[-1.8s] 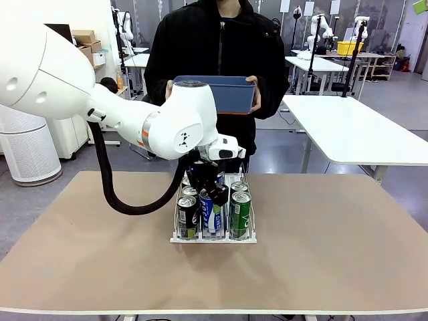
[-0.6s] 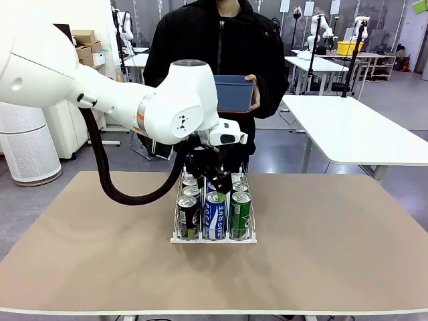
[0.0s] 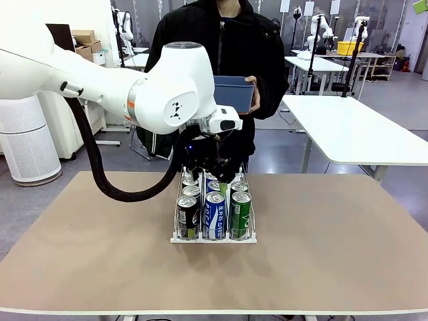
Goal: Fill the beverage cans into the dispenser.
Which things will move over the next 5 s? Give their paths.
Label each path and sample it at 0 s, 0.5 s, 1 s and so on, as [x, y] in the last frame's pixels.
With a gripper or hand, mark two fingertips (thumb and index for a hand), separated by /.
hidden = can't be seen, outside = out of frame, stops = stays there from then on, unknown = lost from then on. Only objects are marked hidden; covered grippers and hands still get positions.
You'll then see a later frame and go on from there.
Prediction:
green and white Chilsung cider can: hidden hidden hidden hidden hidden hidden hidden hidden [222, 51] [257, 41] [291, 59]
blue plastic bin: [213, 95] [214, 96] [214, 96] [213, 96] [213, 96] [213, 96] [213, 95] [216, 95] [217, 94] [211, 94] [203, 99]
hand on the left: outside outside outside [171, 82]/[175, 109] [171, 81]/[176, 110] [171, 81]/[176, 110] [179, 80]/[176, 110] [181, 79]/[179, 110] [182, 78]/[180, 108] [177, 77]/[173, 108] [170, 81]/[166, 112]
hand on the right: [245, 80]/[251, 109] [246, 80]/[252, 110] [245, 80]/[252, 110] [245, 80]/[251, 110] [245, 80]/[251, 110] [245, 80]/[251, 110] [245, 79]/[251, 112] [226, 81]/[229, 100] [222, 59]/[220, 69] [262, 37]/[257, 45] [292, 53]/[296, 66]
robot's left gripper: [223, 192]/[197, 180] [223, 191]/[196, 179] [221, 191]/[195, 179] [170, 153]/[153, 140] [107, 98]/[104, 84] [82, 44]/[71, 31] [87, 31]/[76, 19] stops

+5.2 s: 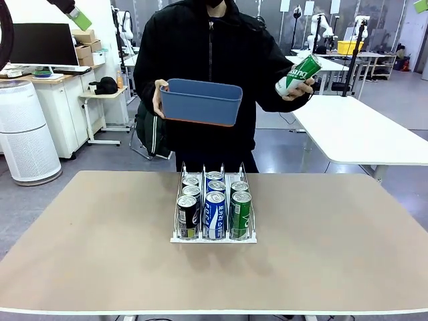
green and white Chilsung cider can: [298, 76] [309, 78] [311, 76] [311, 84] [312, 85] [313, 86] stops
blue plastic bin: [201, 102] [212, 104] [208, 100] [213, 102] stops
hand on the left: [168, 84]/[163, 115] [178, 90]/[175, 120] [175, 82]/[169, 112] [180, 82]/[173, 112] stops
hand on the right: [294, 67]/[306, 82] [305, 70]/[317, 84] [306, 68]/[319, 82] [306, 74]/[318, 91] [306, 75]/[319, 92] [307, 75]/[321, 94] [308, 75]/[322, 93] stops
robot's right gripper: outside/[420, 5] outside/[420, 5] outside/[420, 5] [406, 14]/[398, 17] [380, 35]/[374, 38] [365, 53]/[358, 60] [360, 58]/[351, 66] [360, 59]/[351, 67] [348, 67]/[341, 74] [340, 70]/[335, 77] [332, 75]/[327, 82]

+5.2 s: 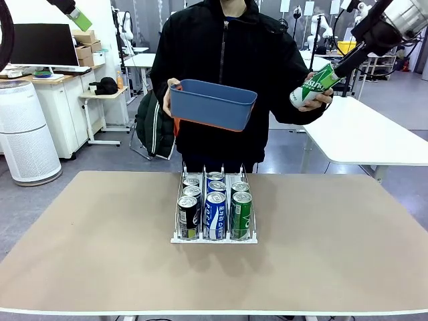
green and white Chilsung cider can: [316, 86] [315, 86] [315, 86] [316, 88] [314, 88] [314, 88] [314, 89] [314, 89] [314, 89] [323, 98] [344, 120]
blue plastic bin: [213, 105] [213, 105] [213, 105] [213, 105] [212, 105] [210, 104] [208, 103] [208, 103] [211, 102] [216, 99] [218, 98]
hand on the right: [310, 74]/[324, 92] [310, 74]/[324, 92] [310, 74]/[323, 92] [310, 75]/[324, 94] [309, 74]/[323, 94] [307, 65]/[335, 94] [304, 57]/[346, 94] [308, 61]/[346, 99] [289, 73]/[307, 109] [255, 84]/[253, 117] [255, 83]/[253, 116]
robot's right gripper: [328, 78]/[324, 84] [326, 78]/[321, 84] [325, 80]/[321, 85] [322, 82]/[321, 83] [323, 81]/[320, 83] [321, 83]/[320, 83] [323, 82]/[320, 85] [322, 83]/[321, 84] [323, 82]/[320, 85] [328, 83]/[324, 86] [357, 111]/[345, 116]

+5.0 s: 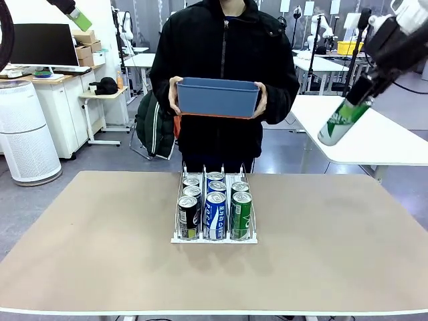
green and white Chilsung cider can: [344, 120] [335, 180] [335, 180] [308, 196] [286, 207] [272, 209] [257, 212] [248, 212] [245, 210] [242, 209] [242, 212]
green soda can: [241, 215] [241, 215] [241, 215] [241, 215] [241, 215] [241, 215] [241, 215] [241, 213] [242, 209] [242, 206] [241, 205]
green soda can: [239, 203] [239, 203] [239, 203] [239, 203] [239, 203] [239, 203] [239, 203] [239, 202] [238, 198] [238, 196] [238, 195]
robot's right gripper: [357, 111]/[345, 116] [345, 168]/[334, 173] [345, 168]/[334, 173] [315, 187]/[309, 197] [288, 195]/[282, 206] [267, 195]/[261, 206] [259, 199]/[253, 209] [249, 197]/[244, 208] [246, 195]/[241, 206] [248, 193]/[244, 205] [250, 195]/[246, 207]

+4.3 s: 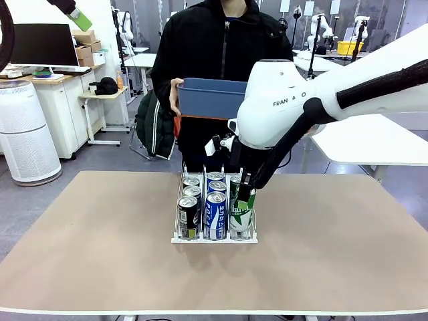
robot's right gripper: [247, 195]/[242, 207] [251, 193]/[247, 204] [249, 199]/[246, 211] [249, 199]/[245, 214] [249, 185]/[243, 205] [246, 176]/[238, 194] [247, 177]/[239, 196] [247, 176]/[239, 195] [267, 125]/[255, 141] [290, 55]/[278, 71] [303, 25]/[291, 37]

